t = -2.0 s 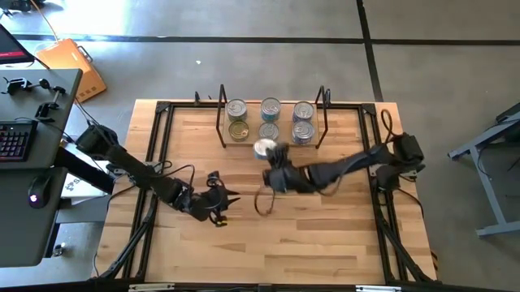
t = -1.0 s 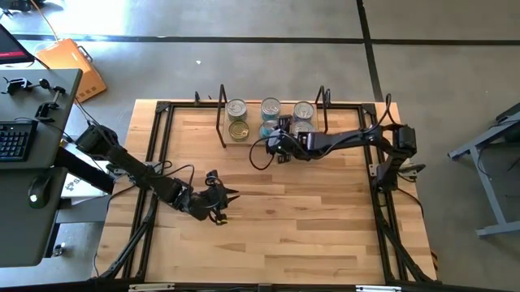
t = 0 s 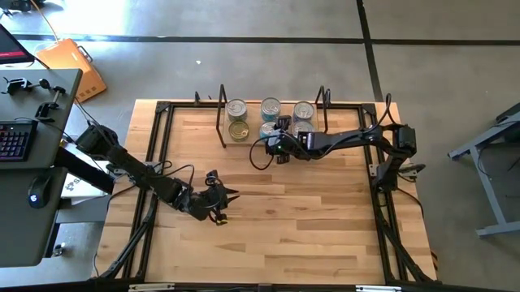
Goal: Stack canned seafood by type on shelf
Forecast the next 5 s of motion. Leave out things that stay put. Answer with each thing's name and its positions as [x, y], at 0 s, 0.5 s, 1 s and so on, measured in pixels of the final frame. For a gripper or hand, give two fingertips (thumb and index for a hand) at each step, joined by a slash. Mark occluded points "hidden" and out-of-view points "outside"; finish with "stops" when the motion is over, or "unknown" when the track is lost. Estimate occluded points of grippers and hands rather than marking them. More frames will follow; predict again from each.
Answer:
silver can: hidden hidden hidden [180, 192] [180, 192] [180, 192] hidden hidden hidden [213, 190] [222, 191]
robot's left gripper: [239, 192]/[239, 196] [239, 192]/[239, 196] [240, 195]/[240, 199] [207, 209]/[207, 210] [185, 201]/[185, 201] [211, 207]/[211, 207] [187, 185]/[187, 185] [199, 189]/[200, 189] [216, 193]/[217, 196] [210, 195]/[209, 202] [220, 202]/[220, 202]
robot's right gripper: [272, 140]/[273, 128] [271, 141]/[273, 126] [262, 168]/[264, 152] [266, 206]/[267, 189] stops

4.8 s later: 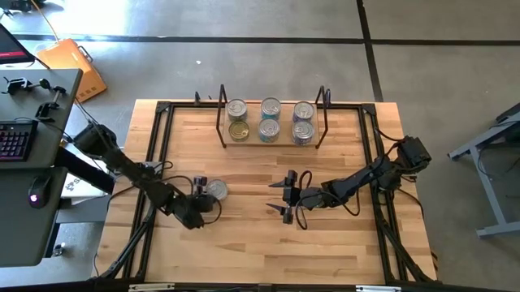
silver can: [216, 191] [231, 191] [243, 181] [247, 149] [241, 131] stops
robot's left gripper: [213, 199]/[213, 200] [229, 202]/[229, 202] [245, 195]/[245, 195] [250, 155]/[250, 155] [245, 138]/[245, 138] [243, 135]/[243, 135] [243, 135]/[243, 135] [242, 134]/[242, 134] [241, 133]/[242, 134] [242, 132]/[242, 135] [249, 133]/[249, 135]

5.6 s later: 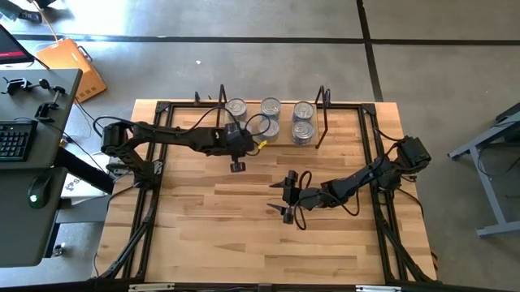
robot's left gripper: [245, 146]/[245, 148] [239, 142]/[240, 143] [242, 142]/[242, 144] [249, 142]/[250, 144] [245, 139]/[245, 141] [241, 139]/[241, 141] [243, 144]/[244, 146] [229, 147]/[230, 149] [217, 141]/[217, 143] [214, 145]/[215, 147] [211, 151]/[211, 152]
robot's right gripper: [267, 204]/[269, 187] [267, 204]/[269, 187] [267, 204]/[269, 187] [267, 204]/[269, 187] [267, 203]/[270, 187] [267, 203]/[270, 186] [287, 192]/[291, 176] [318, 190]/[318, 178] [328, 179]/[327, 170] [330, 172]/[328, 163] [325, 169]/[324, 161]

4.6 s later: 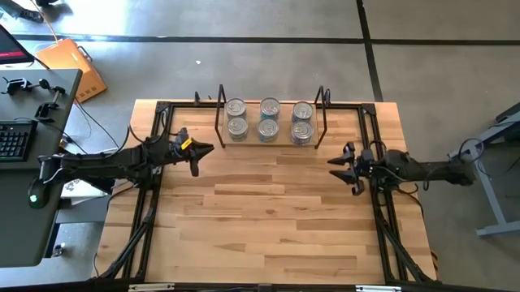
robot's left gripper: [214, 146]/[214, 148] [210, 151]/[210, 153] [207, 161]/[207, 162] [208, 167]/[208, 167] [209, 168]/[209, 168] [210, 170]/[210, 170] [210, 169]/[210, 169] [208, 169]/[208, 169] stops

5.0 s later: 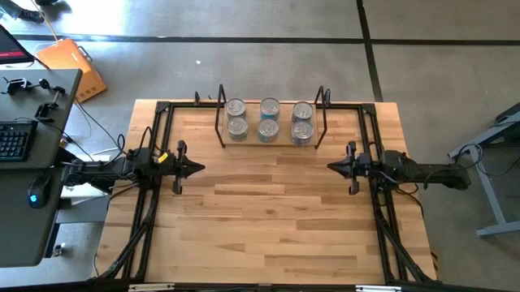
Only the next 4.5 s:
human hand: outside outside outside outside outside outside [24, 251]/[11, 230] [32, 210]/[23, 184] [38, 202]/[35, 173] [39, 202]/[37, 174]

